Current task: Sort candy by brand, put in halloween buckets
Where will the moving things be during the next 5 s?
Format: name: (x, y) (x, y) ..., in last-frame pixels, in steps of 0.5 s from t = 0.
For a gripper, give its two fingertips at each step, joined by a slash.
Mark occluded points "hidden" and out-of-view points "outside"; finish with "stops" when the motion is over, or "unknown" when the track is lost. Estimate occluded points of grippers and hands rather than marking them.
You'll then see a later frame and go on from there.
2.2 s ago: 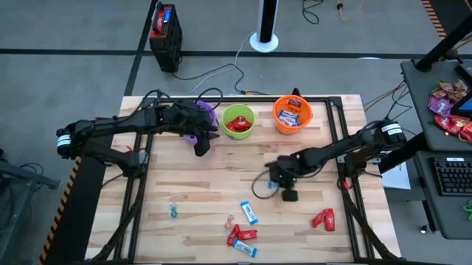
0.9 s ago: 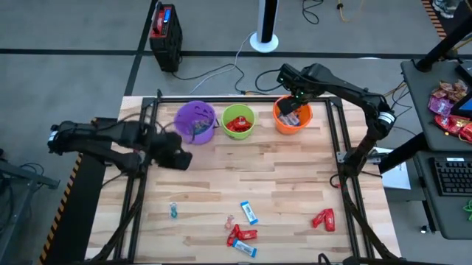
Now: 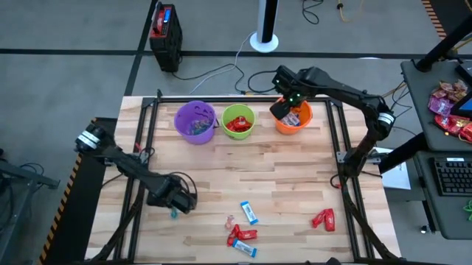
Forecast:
red candy bar: (330, 219) (330, 219) (330, 219) (330, 219) (330, 219) (330, 219) (330, 219) (329, 220) (326, 221) (319, 221) (319, 221)
robot's left gripper: (169, 205)/(180, 206) (173, 207)/(179, 208) (194, 201)/(194, 201) (195, 120)/(195, 120) (192, 119)/(193, 119) (198, 115)/(203, 117) (207, 136)/(209, 142) (212, 140)/(213, 146) (212, 135)/(213, 142) stops
robot's right gripper: (282, 110)/(289, 105) (280, 113)/(286, 108) (279, 115)/(286, 109) (282, 120)/(289, 115) (287, 124)/(294, 118) (289, 155)/(295, 149) (308, 220)/(316, 218) (314, 214)/(326, 215) (299, 222)/(309, 223) (298, 220)/(301, 220) (307, 211)/(313, 211)

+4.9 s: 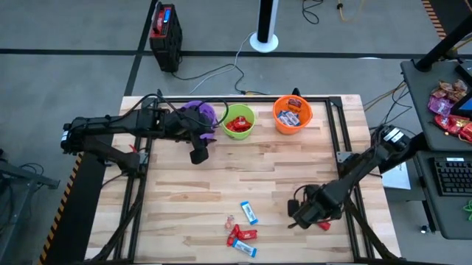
red candy bar: hidden (314, 212) (314, 212) (260, 138) (246, 110) hidden (239, 122) stops
robot's left gripper: (214, 133)/(216, 140) (215, 133)/(216, 140) (215, 132)/(216, 139) (210, 161)/(210, 167) (212, 190)/(215, 194) (221, 199)/(223, 203) (234, 201)/(234, 207) (240, 205)/(238, 208) (247, 204)/(240, 210) (250, 206)/(243, 212) (247, 208)/(246, 209)
robot's right gripper: (307, 217)/(311, 217) (298, 206)/(309, 207) (298, 206)/(300, 206) (259, 145)/(260, 145) (246, 115)/(247, 113) (232, 117)/(235, 112) (268, 132)/(271, 124) (286, 146)/(289, 138) (286, 143)/(291, 137) stops

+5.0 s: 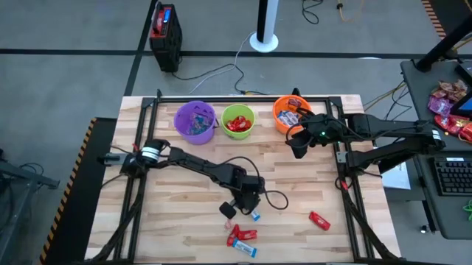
blue and white candy bar: (251, 211) (257, 199) (260, 183) (261, 176) (261, 174) hidden (288, 113) stops
robot's left gripper: (247, 208)/(246, 209) (250, 196)/(250, 196) (253, 182)/(253, 182) (255, 177)/(255, 177) (255, 177)/(254, 177) (254, 160)/(254, 165) (243, 168)/(244, 172) (215, 206)/(216, 212) (223, 223)/(228, 230) (224, 220)/(231, 227) (222, 218)/(228, 224)
robot's right gripper: (286, 142)/(292, 136) (286, 150)/(291, 144) (271, 180)/(270, 169) (264, 176)/(263, 167) (263, 174)/(263, 173) (275, 145)/(275, 145) (295, 113)/(296, 112) (292, 116)/(299, 112) (288, 118)/(294, 113) (285, 124)/(290, 118) (284, 125)/(289, 119)

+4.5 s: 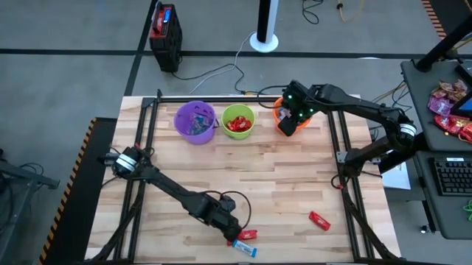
red candy bar: (246, 235) (246, 235) (246, 235) (246, 235) (246, 235) (246, 235) (246, 235) (246, 235) (246, 224) (244, 197) (243, 170)
robot's left gripper: (224, 220)/(231, 227) (222, 218)/(228, 224) (221, 216)/(222, 216) (224, 209)/(224, 209) (199, 133)/(199, 133) (188, 115)/(188, 115) (188, 115)/(191, 118) (198, 118)/(201, 122) stops
robot's right gripper: (285, 124)/(290, 118) (284, 125)/(289, 119) (284, 125)/(289, 119) (285, 126)/(290, 119) (284, 127)/(289, 121) (281, 141)/(287, 136) (272, 200)/(271, 190) (259, 238)/(256, 227) (255, 240)/(253, 229) (252, 234)/(252, 232) (257, 201)/(257, 200)

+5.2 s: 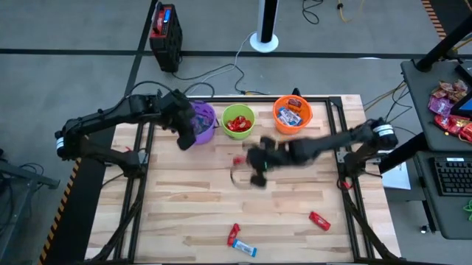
red candy bar: (243, 160) (243, 106) (242, 118) (242, 122) stops
red candy bar: (233, 235) (233, 235) (233, 235) (233, 235) (233, 235) (233, 235) (228, 209) (223, 183) (235, 119) stops
robot's left gripper: (194, 127)/(196, 132) (194, 163)/(195, 168) (200, 178)/(203, 183) (216, 205)/(223, 213) (232, 219)/(239, 228) (230, 224)/(238, 233) (234, 227)/(235, 228) (236, 162)/(236, 162) (239, 104)/(239, 105) (237, 106)/(241, 111) (233, 107)/(237, 113)
robot's right gripper: (250, 167)/(250, 167) (246, 113)/(247, 112) (249, 117)/(254, 111) (258, 124)/(261, 116) (259, 125)/(262, 117) (260, 128)/(264, 120) (262, 132)/(265, 124) (279, 130)/(283, 122) (278, 139)/(283, 132) (281, 144)/(287, 138) (304, 196)/(311, 190)

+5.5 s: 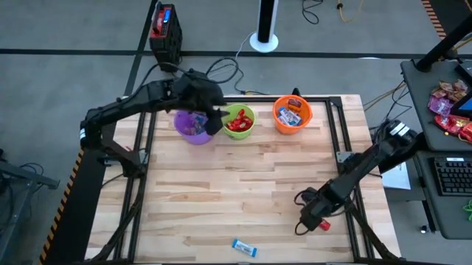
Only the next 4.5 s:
red candy bar: (319, 221) (313, 219) (277, 160) (248, 110) (241, 106) (238, 113) (235, 119) stops
blue and white candy bar: (244, 247) (244, 247) (244, 247) (244, 247) (244, 247) (244, 247) (244, 247) (244, 247) (244, 243) (234, 230)
robot's left gripper: (227, 105)/(229, 113) (210, 171)/(206, 177) (213, 196)/(210, 203) (213, 201)/(213, 209) (214, 199)/(215, 207) (235, 210)/(234, 220) (241, 234)/(238, 245) (242, 239)/(238, 249) (239, 239)/(238, 244) (230, 230)/(230, 231)
robot's right gripper: (315, 222)/(322, 215) (315, 222)/(318, 217) (271, 173)/(272, 172) (243, 98)/(244, 97) (236, 108)/(240, 103) (262, 125)/(265, 118) (269, 137)/(272, 129) (270, 143)/(273, 135) (271, 143)/(274, 136) (272, 147)/(274, 139)

